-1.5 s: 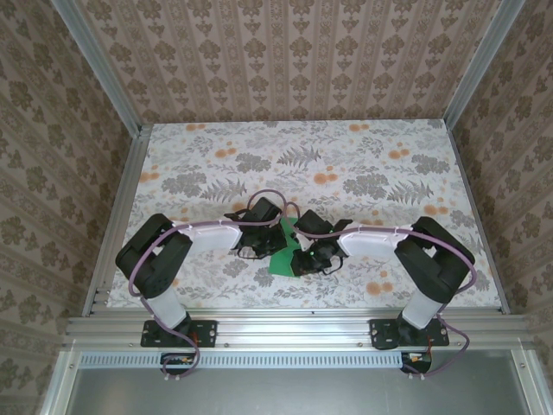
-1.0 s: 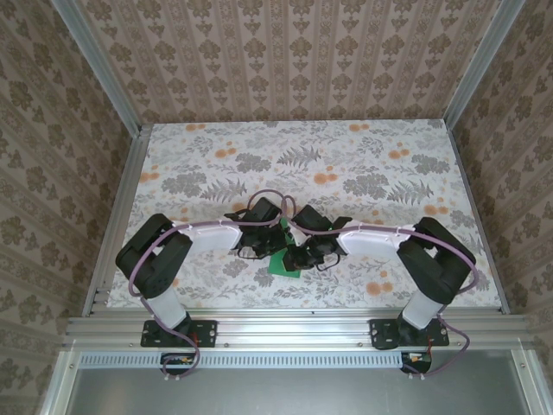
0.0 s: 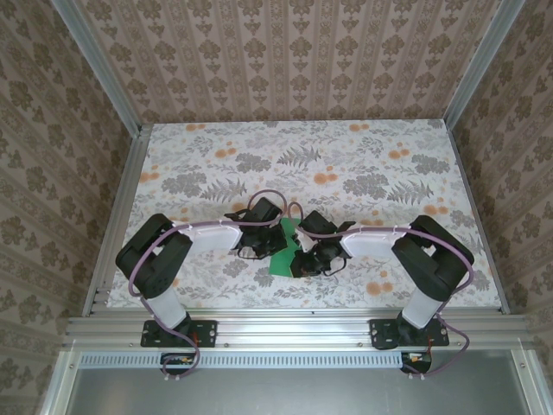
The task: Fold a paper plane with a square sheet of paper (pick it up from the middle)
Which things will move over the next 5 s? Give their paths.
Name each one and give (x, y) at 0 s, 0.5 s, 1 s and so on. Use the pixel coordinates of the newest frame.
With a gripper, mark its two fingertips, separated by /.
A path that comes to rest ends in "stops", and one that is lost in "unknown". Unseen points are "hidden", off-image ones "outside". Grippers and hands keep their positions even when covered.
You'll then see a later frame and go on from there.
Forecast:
robot's left gripper: (282, 248)/(282, 248) (282, 248)/(282, 247) (279, 248)/(281, 247) (284, 247)/(284, 247) (284, 256)/(284, 256) (283, 253)/(283, 253) (279, 249)/(279, 249) (267, 239)/(268, 239) (278, 235)/(278, 234) (279, 242)/(279, 242) (279, 242)/(279, 242)
robot's right gripper: (293, 276)/(296, 276) (290, 273)/(293, 273) (290, 273)/(291, 273) (290, 273)/(291, 273) (290, 272)/(291, 273) (290, 271)/(292, 271) (291, 271)/(292, 271) (291, 271)/(292, 271) (292, 271)/(293, 271) (293, 271)/(294, 271) (282, 256)/(285, 256)

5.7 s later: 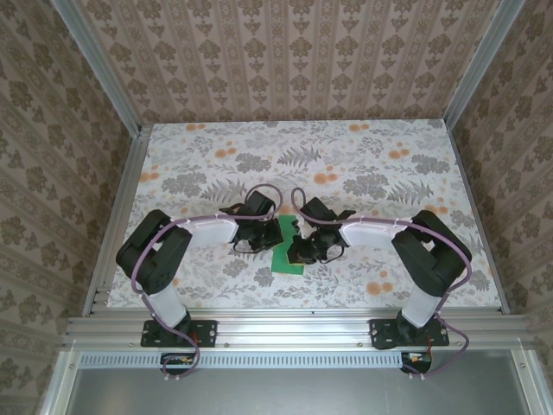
green paper sheet: (289, 245) (289, 245) (289, 246) (289, 246) (289, 246) (289, 246) (289, 245) (289, 245) (291, 245) (321, 221) (326, 227)
robot's left gripper: (279, 242)/(279, 242) (279, 242)/(279, 242) (278, 242)/(278, 242) (276, 227)/(278, 227) (280, 247)/(281, 247) (280, 250)/(281, 250) (281, 251)/(281, 251) (280, 250)/(280, 250) (280, 249)/(280, 249) (266, 231)/(268, 230) (233, 231)/(237, 229)
robot's right gripper: (289, 263)/(291, 263) (296, 272)/(298, 272) (300, 272)/(303, 272) (301, 248)/(311, 250) (295, 246)/(306, 250) (292, 243)/(306, 247) (293, 243)/(305, 247) (291, 244)/(300, 248) (294, 251)/(296, 252) (318, 224)/(319, 224) (338, 227)/(339, 227)

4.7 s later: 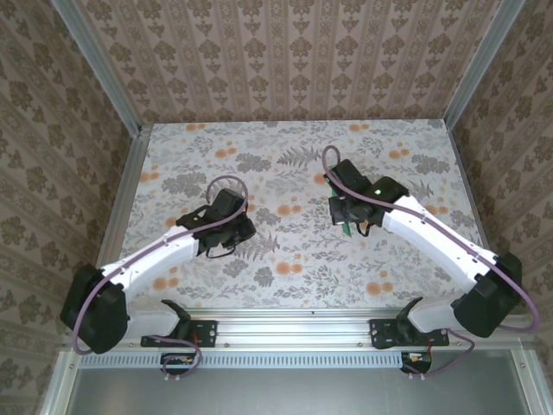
green paper sheet: (341, 206) (315, 241) (308, 250) (306, 249) stops
robot's left gripper: (247, 231)/(250, 230) (226, 231)/(231, 228) (218, 236)/(225, 231) (258, 236)/(262, 234) (271, 237)/(276, 235) (287, 241)/(289, 241) (288, 247)/(289, 247) (290, 246)/(290, 246) (289, 247)/(289, 247) (286, 242)/(294, 244) (293, 262)/(307, 274)
robot's right gripper: (343, 210)/(343, 210) (317, 239)/(319, 238) (290, 264)/(303, 257) (301, 261)/(303, 261) (294, 261)/(296, 262) (325, 239)/(335, 244) (316, 250)/(326, 253) (313, 250)/(321, 253) (314, 250)/(318, 252) stops

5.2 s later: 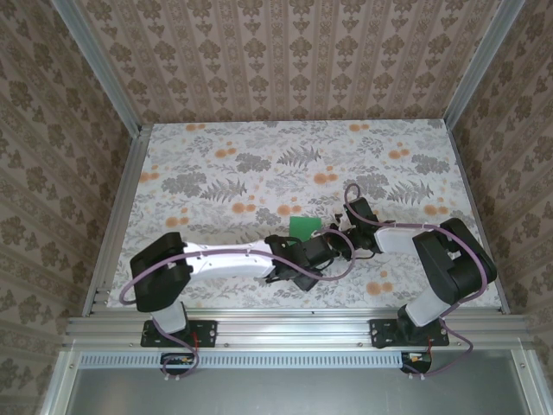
robot's left gripper: (296, 262)/(311, 276) (304, 259)/(315, 272) (308, 263)/(308, 263) (308, 264)/(308, 264) (307, 262)/(307, 262) (302, 252)/(302, 252) (302, 251)/(302, 251) (301, 247)/(301, 247) stops
robot's right gripper: (314, 249)/(315, 249) (314, 249)/(315, 249) (314, 249)/(316, 251) (319, 227)/(321, 228) (315, 239)/(316, 240) (316, 240)/(317, 240) (315, 240)/(316, 240) (315, 238)/(316, 238) (315, 239)/(316, 239) (314, 234)/(318, 234) (331, 220)/(334, 221)

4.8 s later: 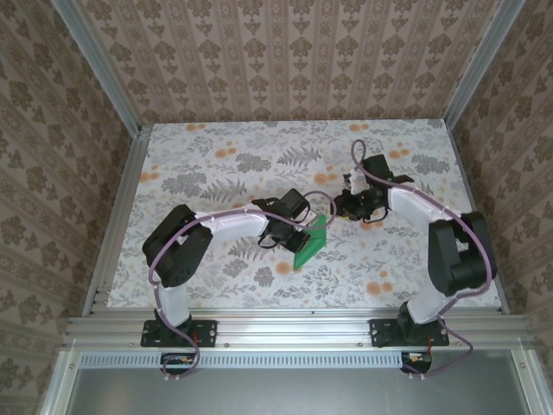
robot's right gripper: (329, 213)/(333, 215) (320, 241)/(321, 242) (307, 245)/(307, 245) (309, 248)/(310, 249) (317, 243)/(319, 244) (322, 243)/(323, 244) (320, 242)/(321, 242) (322, 242)/(323, 242) (320, 243)/(321, 244) (310, 250)/(310, 250) (309, 249)/(310, 250)

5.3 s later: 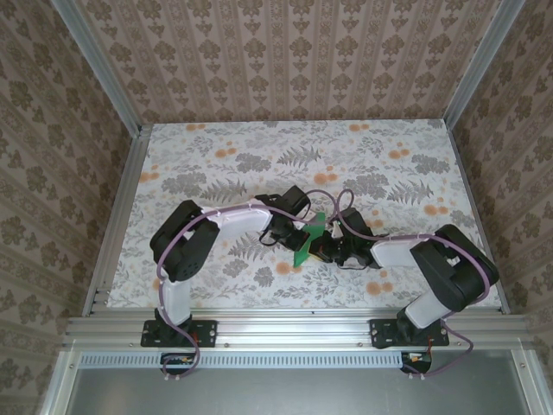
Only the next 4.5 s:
robot's right gripper: (307, 252)/(308, 252) (305, 252)/(306, 253) (306, 254)/(307, 255) (303, 256)/(304, 256) (300, 255)/(301, 255) (300, 257)/(301, 258) (298, 261)/(299, 261) (314, 240)/(315, 240) (312, 238)/(313, 239) (315, 225)/(316, 225)

